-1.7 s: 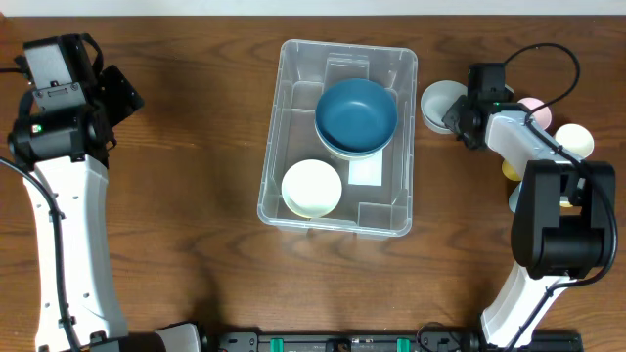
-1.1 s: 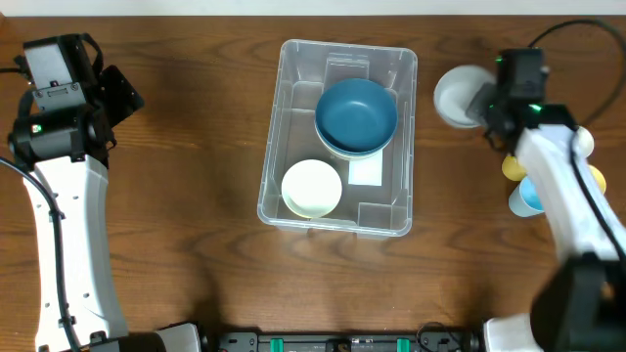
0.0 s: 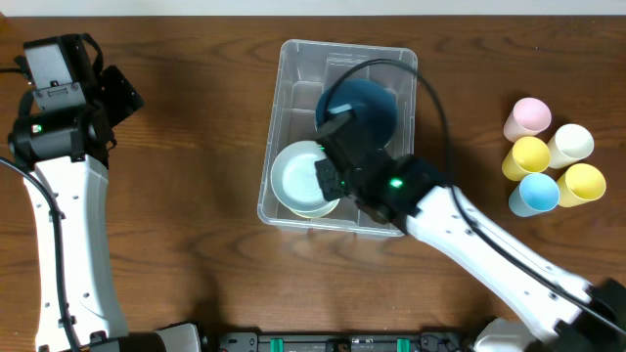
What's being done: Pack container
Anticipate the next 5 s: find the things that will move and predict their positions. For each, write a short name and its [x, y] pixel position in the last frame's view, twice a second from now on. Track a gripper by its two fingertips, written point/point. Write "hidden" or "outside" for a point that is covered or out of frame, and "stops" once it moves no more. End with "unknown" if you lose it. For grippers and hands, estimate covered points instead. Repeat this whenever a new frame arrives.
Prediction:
light blue cup: [534, 195] [534, 195] [534, 195] [534, 195] [534, 195] [534, 195] [534, 195] [536, 208] [515, 190] hidden hidden
robot's right gripper: [331, 162]/[334, 162] [324, 173]/[349, 164] [477, 169]/[513, 180] [544, 182]/[578, 200] [507, 170]/[546, 179] [498, 179]/[534, 186] [505, 189]/[526, 194] [517, 204]/[517, 204] [470, 168]/[470, 168] [366, 166]/[366, 166] [353, 177]/[353, 177]

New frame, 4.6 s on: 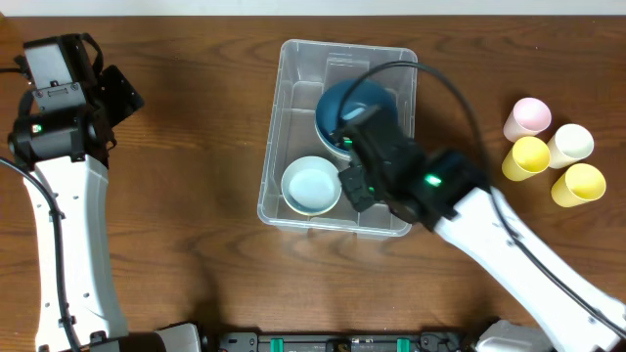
yellow cup: [526, 158] [526, 158] [526, 158] hidden hidden [526, 158] [526, 158] [525, 160] [522, 163] [477, 156] hidden
robot's right gripper: [356, 171]/[356, 171] [351, 179]/[351, 179] [349, 182]/[354, 180] [346, 183]/[365, 173] [433, 148]/[468, 145] [529, 145]/[571, 160] [503, 146]/[541, 151] [500, 160]/[519, 161] [515, 180]/[515, 180] [465, 133]/[465, 133] [371, 166]/[371, 166]

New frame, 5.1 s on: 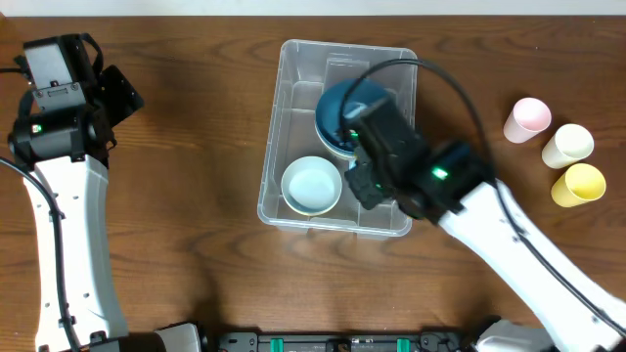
robot's right gripper: [364, 169]/[364, 169] [356, 176]/[356, 176] [347, 182]/[375, 164] [348, 187]/[374, 170] [353, 192]/[373, 178] [355, 182]/[369, 169] [362, 181]/[367, 176] [369, 186]/[371, 185] [371, 187]/[371, 187] [372, 186]/[372, 186] [380, 183]/[380, 183]

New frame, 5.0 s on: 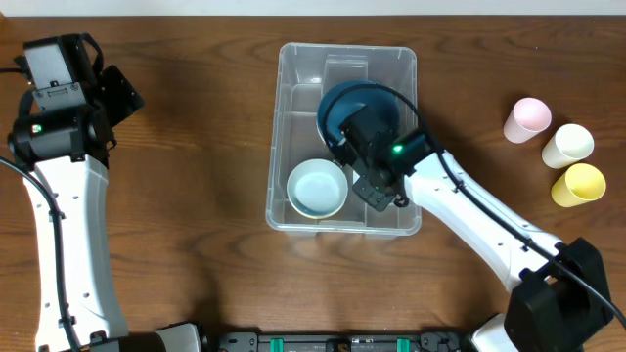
robot's right gripper: [380, 183]/[380, 183] [376, 192]/[390, 175] [366, 171]/[381, 156] [394, 147]/[411, 139] [504, 130]/[529, 136] [567, 155]/[592, 169] [577, 170]/[601, 187] [567, 169]/[587, 179] [561, 179]/[571, 184] [553, 179]/[553, 179] [428, 147]/[429, 147]

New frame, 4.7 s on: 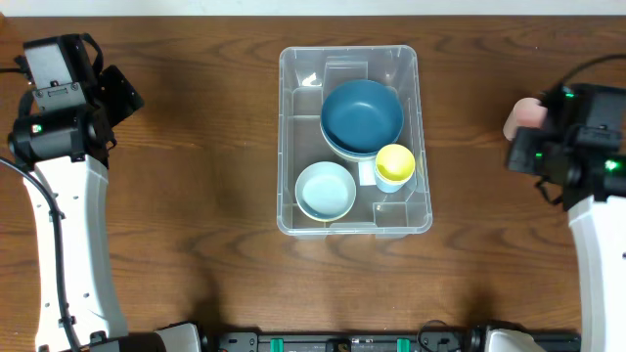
robot's right gripper: [523, 145]/[523, 145] [385, 171]/[385, 171] [365, 205]/[374, 200] [359, 202]/[375, 192] [399, 173]/[432, 164] [549, 144]/[597, 164] [556, 116]/[611, 135] [532, 134]/[579, 137] [543, 143]/[571, 144] [549, 143]/[565, 144] [552, 144]/[563, 145]

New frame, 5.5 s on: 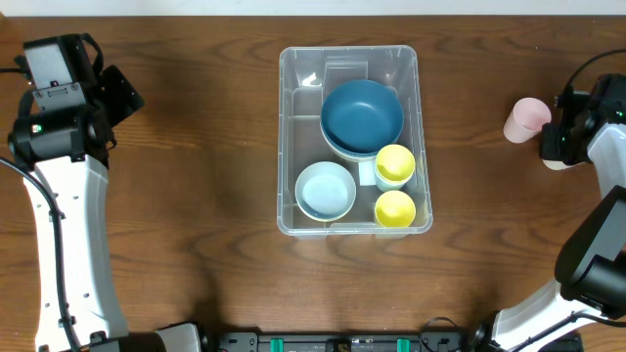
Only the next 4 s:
cream cup: [568, 148] [532, 137] [492, 124] [401, 177] hidden hidden [395, 207] stops
robot's right gripper: [553, 148]/[557, 148] [562, 154]/[562, 154] [467, 130]/[467, 130] [386, 192]/[386, 192] [387, 209]/[387, 209] [374, 199]/[401, 185] [489, 123]/[525, 128] [544, 105]/[581, 123] [526, 110]/[557, 127]

